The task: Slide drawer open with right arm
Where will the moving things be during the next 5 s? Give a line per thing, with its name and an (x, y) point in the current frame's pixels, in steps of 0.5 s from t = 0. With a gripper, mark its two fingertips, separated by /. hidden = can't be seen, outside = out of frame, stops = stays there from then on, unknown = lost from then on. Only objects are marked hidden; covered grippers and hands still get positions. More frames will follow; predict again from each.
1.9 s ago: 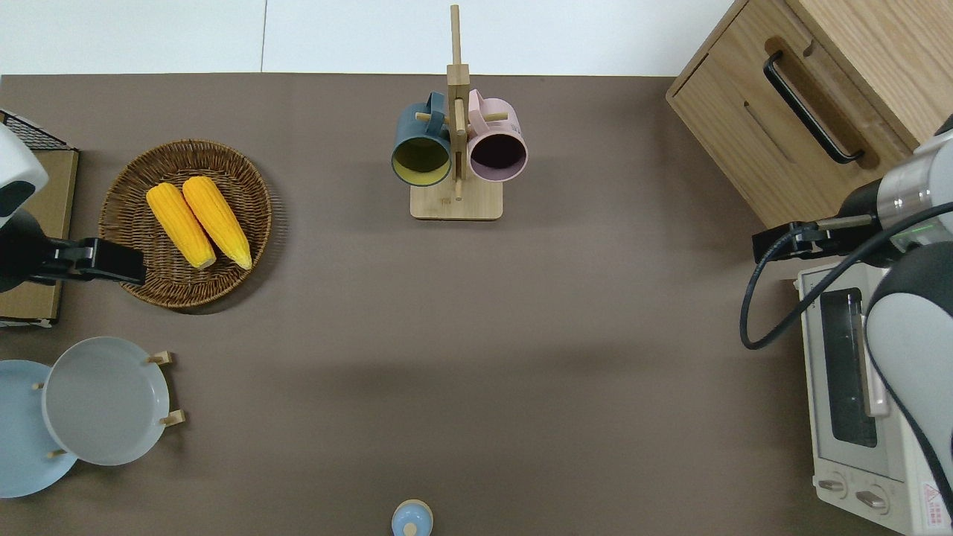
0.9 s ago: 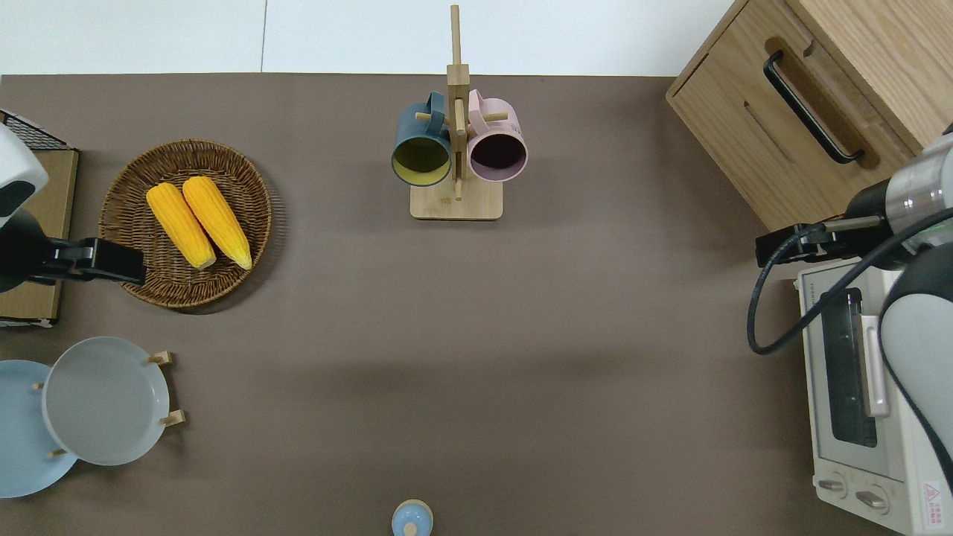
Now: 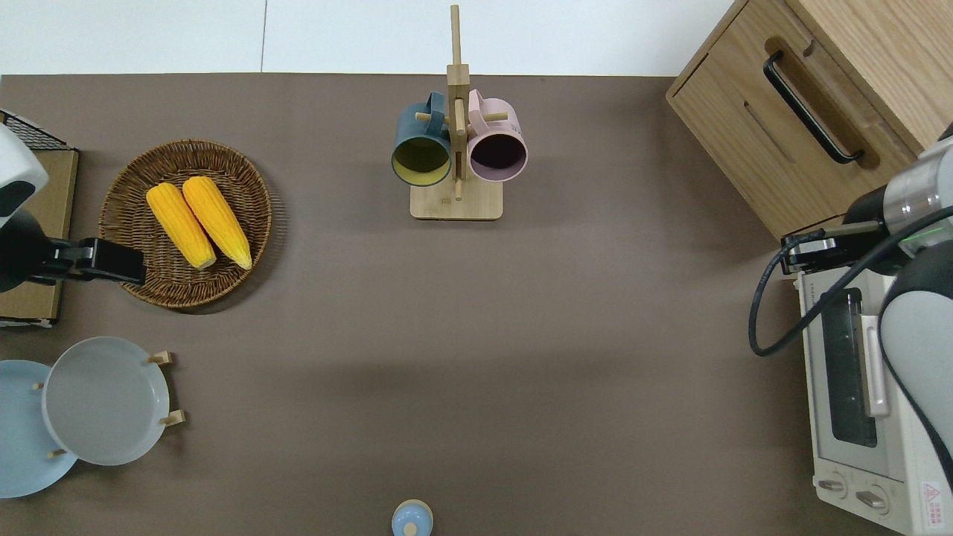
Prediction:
robot's right gripper: (809, 264)/(789, 266) (797, 265)/(795, 265) (800, 264)/(789, 266) (836, 258)/(771, 266) (852, 244)/(767, 264) (855, 238)/(768, 261) (850, 223)/(762, 250) (824, 191)/(739, 228) (788, 127)/(723, 176) (773, 97)/(721, 145) (781, 88)/(735, 128)

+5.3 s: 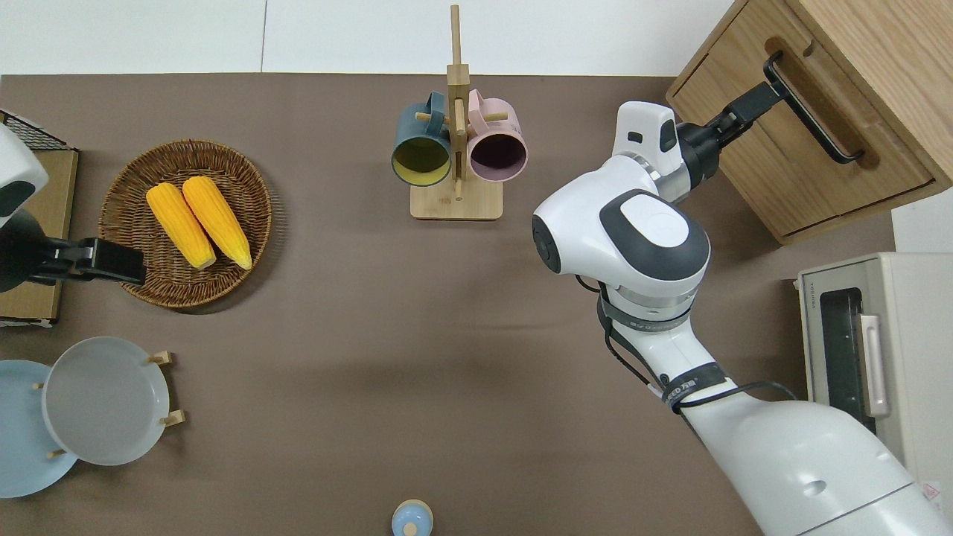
wooden drawer with black handle: (884, 63) (884, 63) (884, 63) (883, 64) (881, 65) (868, 74) (837, 93) (803, 117) (784, 131) (765, 144) (755, 152)
small green packet: hidden hidden hidden hidden hidden hidden (809, 138) (770, 165) (748, 180) (726, 195) (715, 204)
robot's right gripper: (788, 84)/(745, 122) (812, 76)/(770, 115) (824, 67)/(786, 104) (812, 77)/(804, 86) (812, 78)/(803, 85) (789, 90)/(781, 98) (753, 116)/(746, 123) (707, 147)/(700, 153) (679, 167)/(673, 173) (657, 182)/(652, 188) (649, 188)/(644, 194)

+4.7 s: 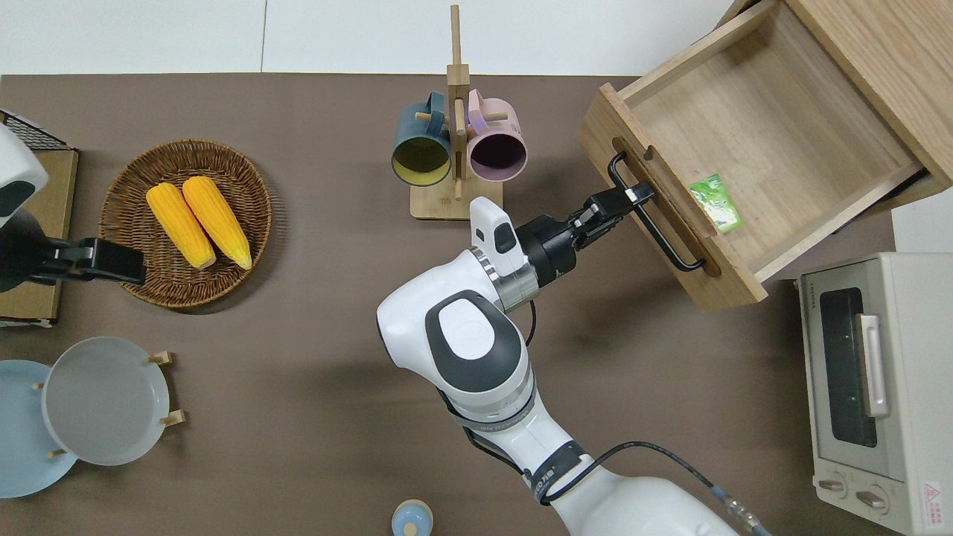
robot's right gripper: (652, 185)/(648, 191) (649, 188)/(644, 194) (646, 181)/(628, 205) (639, 182)/(618, 211) (612, 201)/(589, 226) (598, 234)/(555, 254) (650, 241)/(577, 253) (728, 229)/(642, 238) (822, 221)/(738, 231) (846, 224)/(770, 234) (850, 226)/(776, 235)

